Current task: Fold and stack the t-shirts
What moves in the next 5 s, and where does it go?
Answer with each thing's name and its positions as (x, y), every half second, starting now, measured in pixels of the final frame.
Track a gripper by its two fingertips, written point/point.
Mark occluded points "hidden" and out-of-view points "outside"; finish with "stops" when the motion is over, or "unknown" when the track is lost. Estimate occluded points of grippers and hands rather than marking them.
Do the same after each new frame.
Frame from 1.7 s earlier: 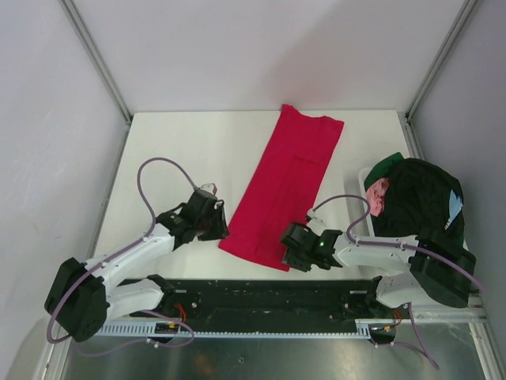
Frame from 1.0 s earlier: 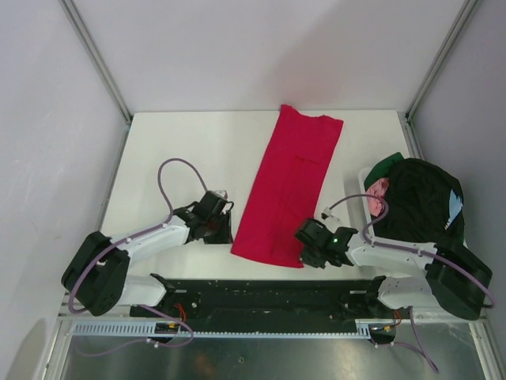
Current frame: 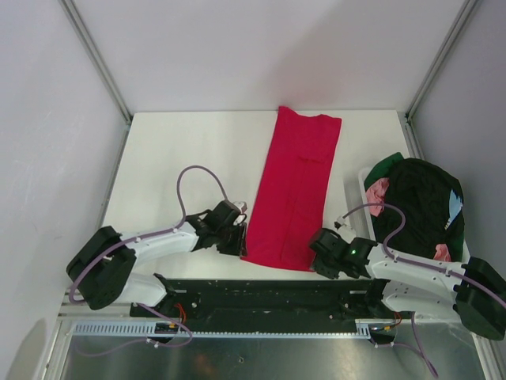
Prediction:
red t-shirt: (294, 191) (296, 197) (298, 191) (301, 179) (301, 173) stops
robot's left gripper: (240, 254)/(246, 254) (244, 260)/(244, 260) (251, 247)/(251, 247) (272, 191)/(272, 191) (277, 171)/(277, 171) (278, 169)/(278, 169) (275, 161)/(275, 161) (268, 162)/(277, 161) (268, 195)/(268, 195) (265, 199)/(265, 199) (265, 206)/(265, 206)
robot's right gripper: (311, 268)/(317, 271) (311, 278)/(311, 278) (315, 261)/(315, 261) (325, 206)/(325, 206) (327, 186)/(327, 186) (332, 186)/(332, 186) (331, 179)/(331, 179) (327, 168)/(335, 173) (326, 176)/(328, 177) (327, 170)/(331, 172) (315, 200)/(320, 201)

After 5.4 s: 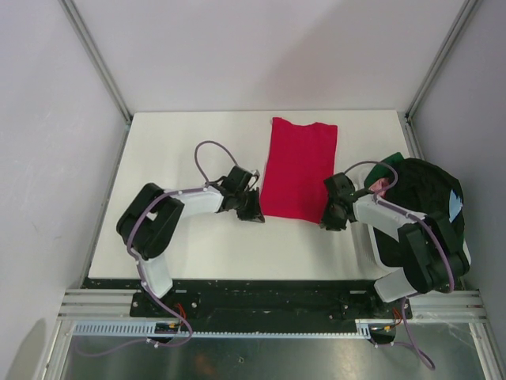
red t-shirt: (299, 171) (299, 171) (299, 171) (299, 171) (299, 171) (296, 174) (287, 193) (282, 208) (283, 205) (284, 198) (284, 191)
robot's left gripper: (264, 221)/(264, 221) (261, 212)/(263, 211) (257, 204)/(260, 203) (256, 205)/(261, 204) (256, 210)/(262, 209) (262, 212)/(262, 212) (249, 242)/(249, 242) (247, 256)/(247, 256) (248, 245)/(248, 245) (246, 225)/(246, 225) (253, 186)/(253, 186)
robot's right gripper: (323, 226)/(327, 227) (326, 220)/(331, 222) (328, 217)/(335, 221) (327, 220)/(329, 220) (328, 220)/(328, 220) (328, 220)/(328, 220) (320, 236)/(320, 236) (323, 256)/(323, 256) (326, 248)/(326, 248) (326, 227)/(326, 227) (323, 193)/(323, 193)

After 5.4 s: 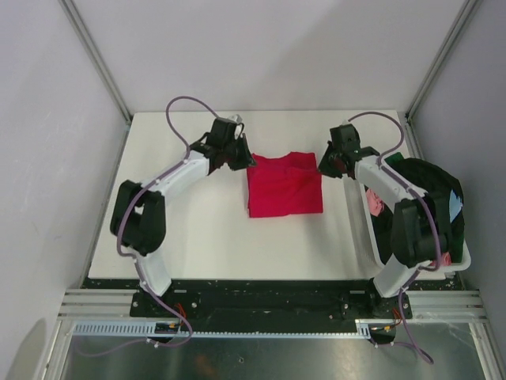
red t-shirt: (285, 185) (283, 171) (278, 165) (272, 162) (265, 160) (262, 164) (260, 186) (259, 210) stops
robot's left gripper: (255, 164)/(255, 164) (249, 152)/(249, 152) (245, 146)/(245, 146) (241, 147)/(241, 147) (227, 147)/(227, 147) (227, 149)/(227, 149) (225, 173)/(225, 173) (221, 176)/(221, 176) (220, 173)/(222, 172) (232, 186)/(232, 186) (229, 182)/(229, 182)
robot's right gripper: (320, 171)/(320, 171) (310, 144)/(310, 144) (304, 146)/(304, 146) (299, 134)/(304, 138) (292, 134)/(302, 138) (283, 160)/(291, 162) (284, 199)/(291, 201) (291, 215)/(300, 217) (277, 181)/(284, 183) (279, 176)/(285, 178) (285, 177)/(291, 179)

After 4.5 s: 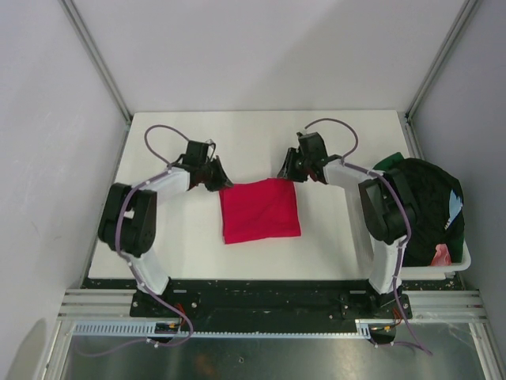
red t-shirt: (259, 210) (258, 209) (258, 209) (258, 209) (256, 208) (235, 192) (203, 170) (183, 157) (170, 148) (163, 143) (163, 143)
robot's left gripper: (232, 186)/(232, 186) (229, 182)/(229, 182) (214, 190)/(226, 184) (212, 199)/(226, 193) (220, 192)/(221, 191) (204, 164)/(204, 164) (172, 149)/(172, 149) (147, 128)/(147, 128) (138, 130)/(138, 130) (137, 116)/(137, 116) (134, 127)/(156, 119)
robot's right gripper: (279, 176)/(285, 178) (285, 177)/(291, 179) (291, 173)/(299, 175) (289, 191)/(298, 192) (290, 194)/(298, 196) (291, 193)/(299, 195) (294, 196)/(302, 197) (293, 197)/(301, 198) (286, 200)/(294, 201) (283, 197)/(290, 198) (283, 186)/(297, 188)

